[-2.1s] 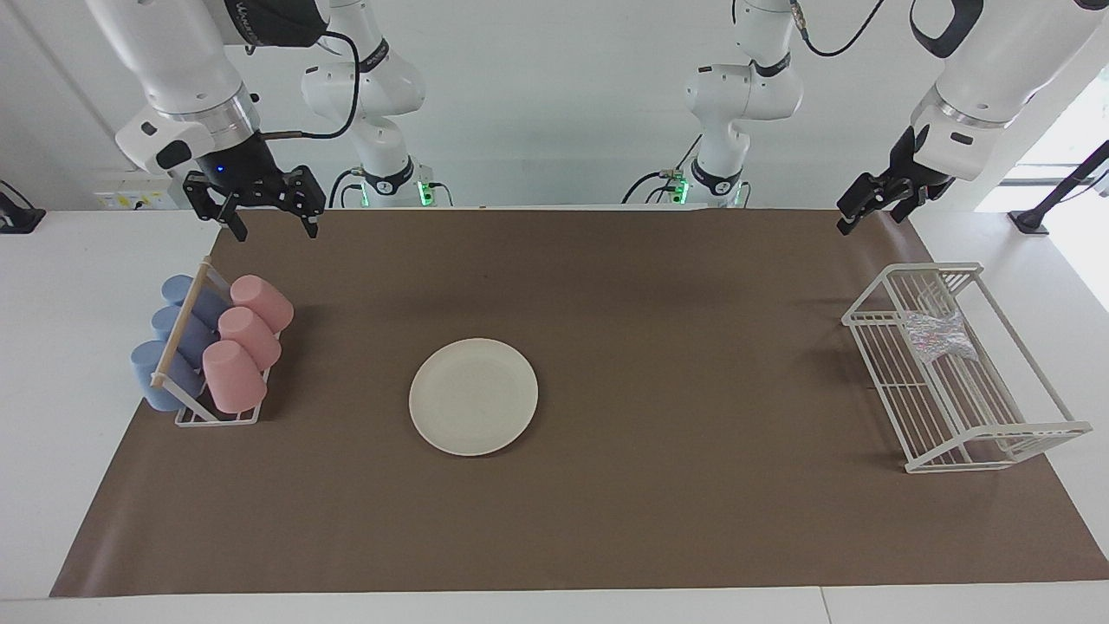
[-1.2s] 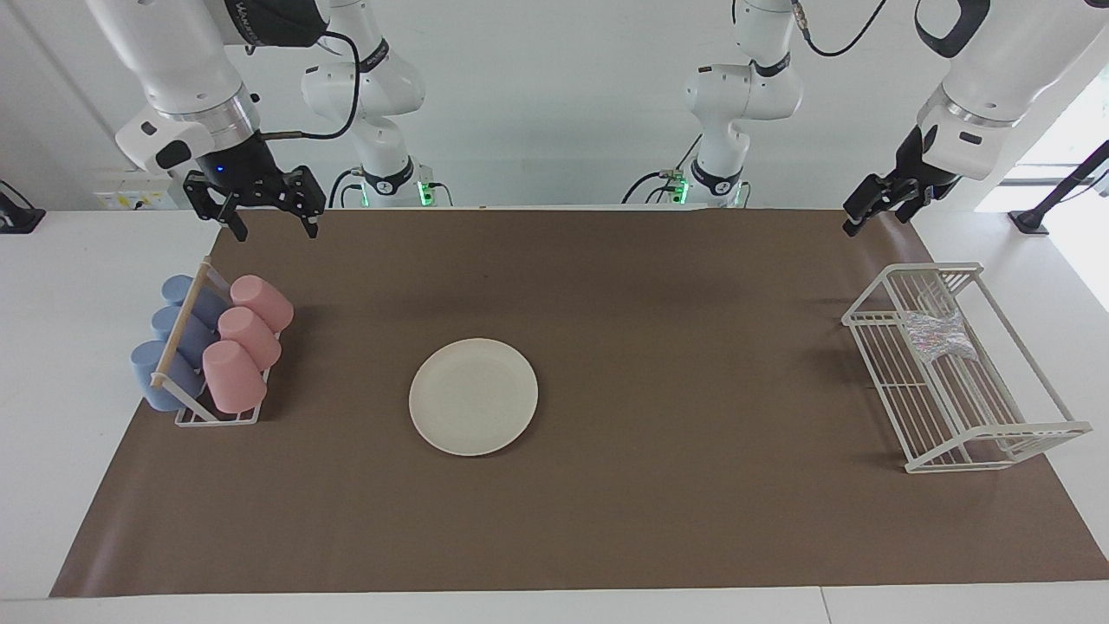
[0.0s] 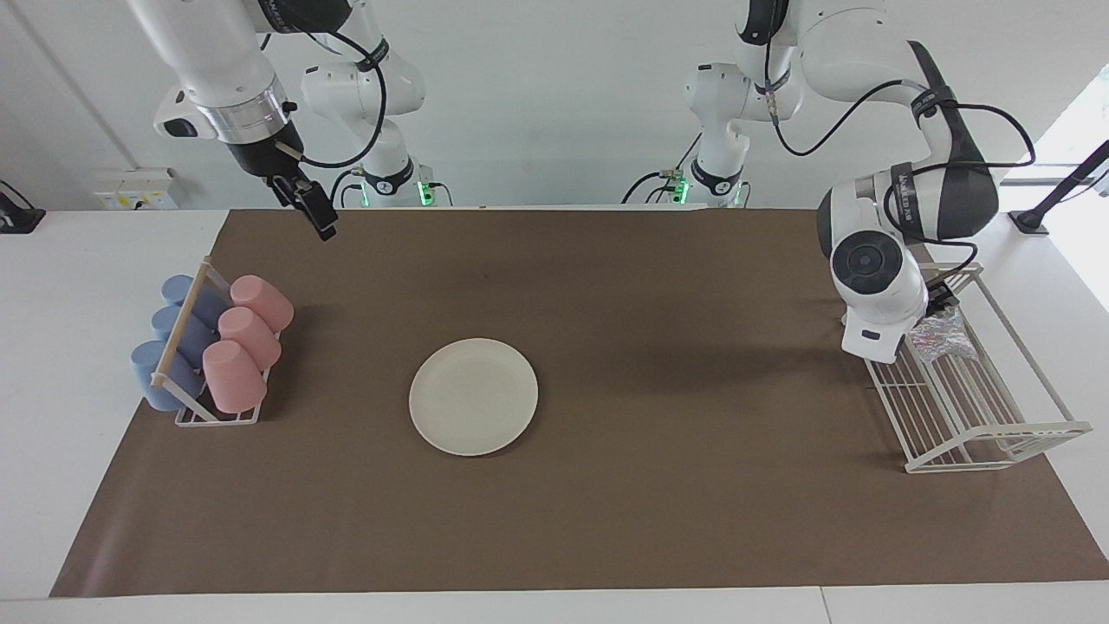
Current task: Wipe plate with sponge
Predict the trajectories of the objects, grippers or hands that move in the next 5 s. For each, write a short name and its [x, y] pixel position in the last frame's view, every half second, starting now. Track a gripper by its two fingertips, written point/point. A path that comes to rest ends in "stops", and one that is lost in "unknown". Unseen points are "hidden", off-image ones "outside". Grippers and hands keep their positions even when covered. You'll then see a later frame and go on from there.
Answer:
silver mesh sponge: [937, 336] [938, 336] [943, 338] [936, 331] [887, 274] [855, 223] [786, 216] [694, 202] [661, 195] [618, 188] [612, 187]
robot's left gripper: [879, 336]/[935, 311] [900, 352]/[952, 329] [925, 342]/[928, 341] [928, 334]/[929, 333] [891, 272]/[893, 271] [883, 206]/[884, 206] [823, 205]/[823, 205] [721, 187]/[721, 187] [672, 187]/[672, 188] [642, 181]/[642, 181] [641, 181]/[641, 181]
robot's right gripper: [291, 204]/[328, 235] [324, 172]/[349, 214] [341, 178]/[364, 219] [347, 196]/[366, 236] [375, 199]/[394, 237] [373, 188]/[395, 227] [402, 182]/[414, 223] [473, 178]/[476, 215] [546, 167]/[549, 202] [587, 171]/[589, 203] [597, 167]/[601, 198]

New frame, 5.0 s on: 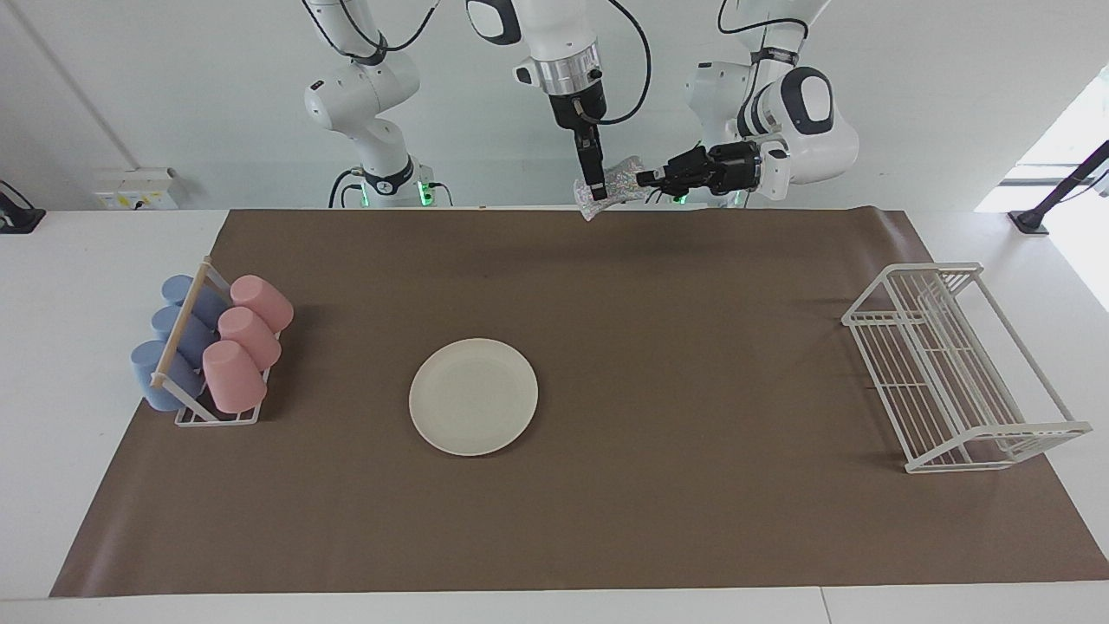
silver mesh sponge: [612, 187] [612, 187] [610, 189] [583, 221] [527, 287] [503, 349] [462, 380] [458, 384] [481, 383] [462, 390] [502, 376]
robot's left gripper: [641, 181]/[641, 181] [641, 180]/[641, 181] [640, 180]/[640, 181] [643, 173]/[639, 187] [670, 189]/[675, 207] [713, 228]/[734, 237] [750, 241]/[783, 245] [774, 244]/[806, 245] [786, 252]/[819, 251] stops
robot's right gripper: [597, 167]/[601, 198] [607, 178]/[611, 196] [610, 188]/[611, 192] [604, 194]/[606, 197] [523, 287]/[525, 289] [496, 356]/[498, 358] [457, 383]/[459, 386] [451, 389]/[453, 391] [487, 384]/[490, 386] [443, 399]/[446, 401] [499, 379]/[502, 381]

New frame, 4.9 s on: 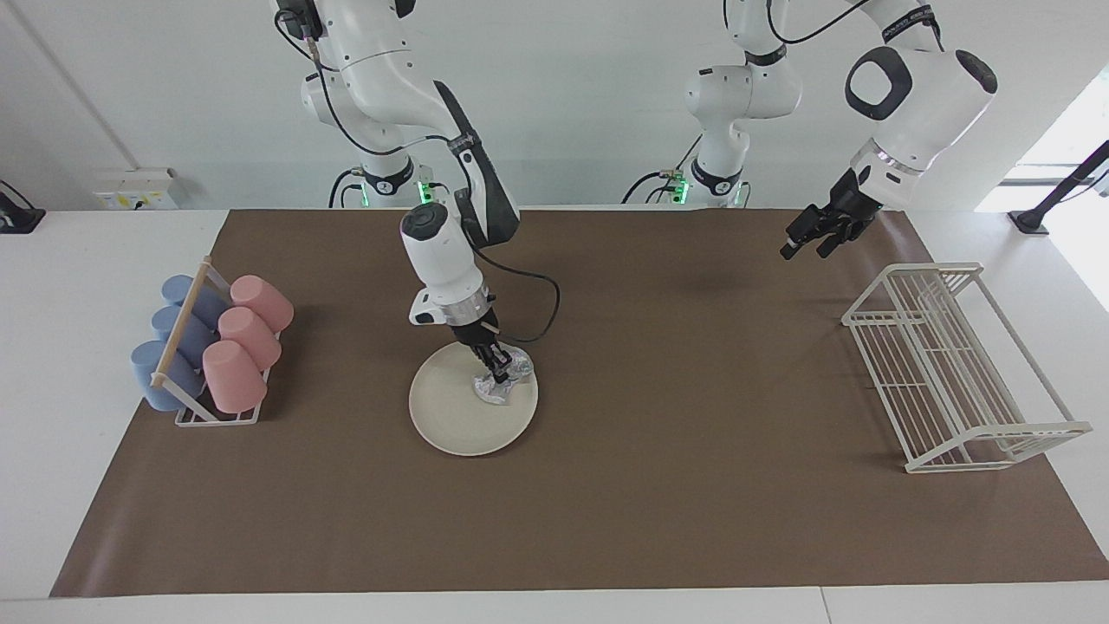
silver mesh sponge: [502, 376] [505, 359] [522, 255] [565, 214] [589, 223] [588, 227] [588, 231] [589, 234] [611, 245] [644, 238] [703, 212]
robot's left gripper: [787, 256]/[820, 254] [786, 256]/[819, 255] [767, 253]/[795, 255] [730, 232]/[739, 244] [673, 207]/[677, 228] [618, 205]/[625, 230] [610, 216]/[611, 220] [606, 219]/[606, 220] [631, 245]/[631, 246] [661, 232]/[661, 232] [744, 191]/[744, 192]
robot's right gripper: [499, 379]/[501, 381] [503, 359]/[506, 362] [495, 237]/[497, 240] [571, 205]/[572, 208] [586, 228]/[587, 231] [585, 227]/[587, 230] [585, 228]/[586, 231] [557, 220]/[569, 238] [437, 209]/[483, 232] [328, 214]/[390, 222] [288, 217]/[353, 215]

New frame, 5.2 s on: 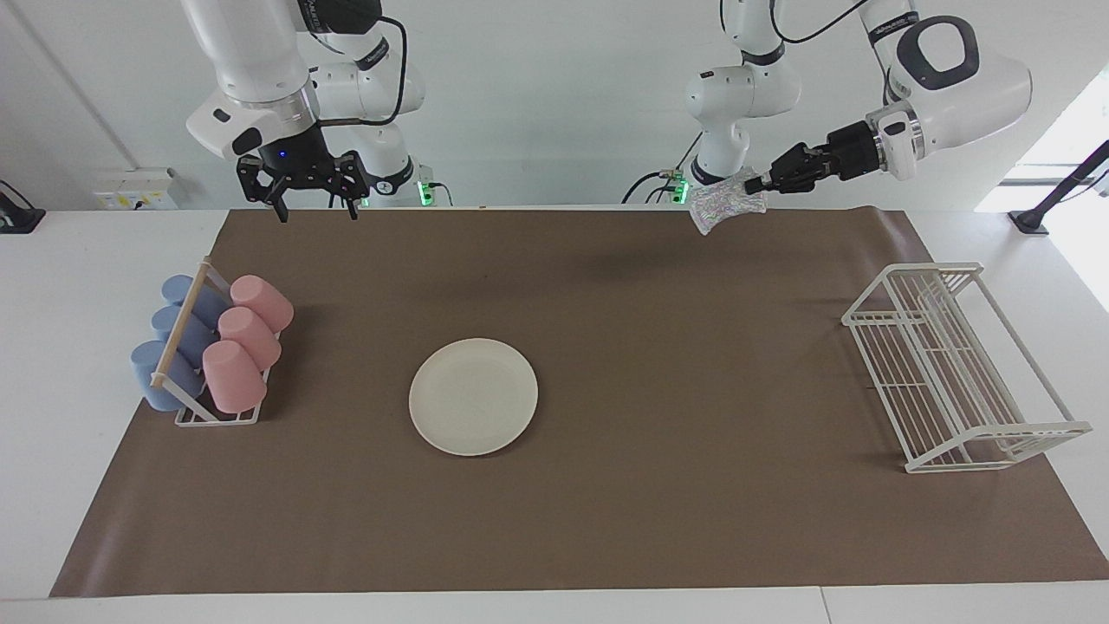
silver mesh sponge: [724, 201] [784, 217] [867, 234] [956, 261] [1007, 298] [971, 315] [929, 314] stops
robot's left gripper: [756, 188]/[757, 188] [811, 208]/[812, 209] [887, 222]/[889, 222] [986, 228]/[989, 227] [994, 288]/[997, 287] [931, 308]/[934, 307] [911, 309]/[914, 308] [895, 319]/[930, 296] [889, 323]/[938, 288] [888, 296]/[940, 259] [895, 231]/[946, 210]
robot's right gripper: [288, 224]/[353, 221] [267, 228]/[330, 226] [224, 237]/[287, 239] stops

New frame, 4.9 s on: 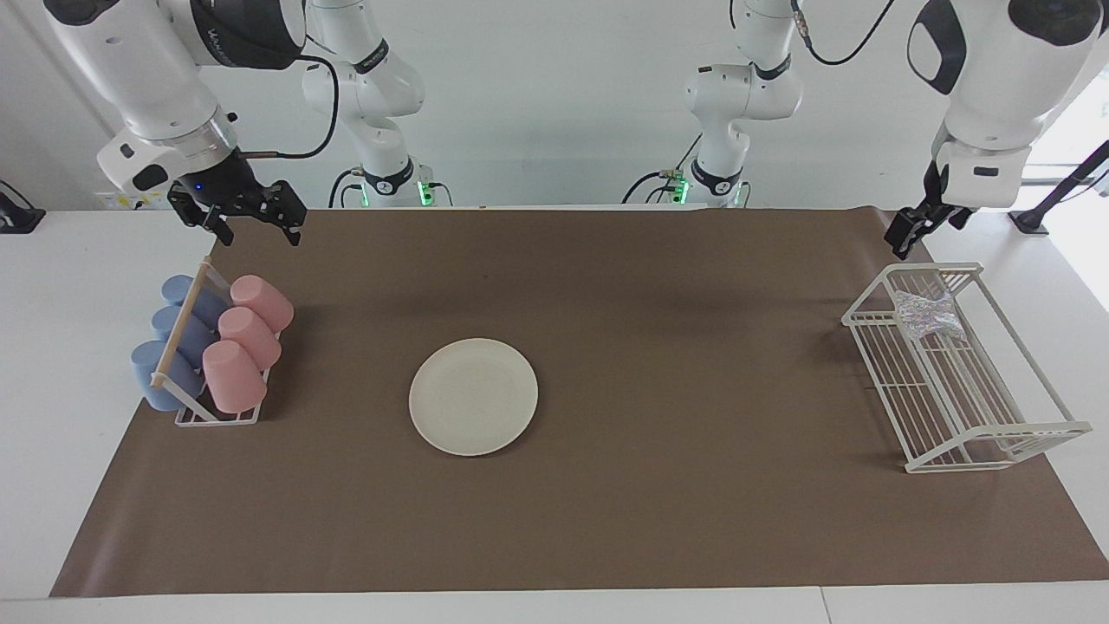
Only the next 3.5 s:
robot's left gripper: [901, 245]/[952, 219] [848, 213]/[894, 201] [849, 228]/[895, 216] stops

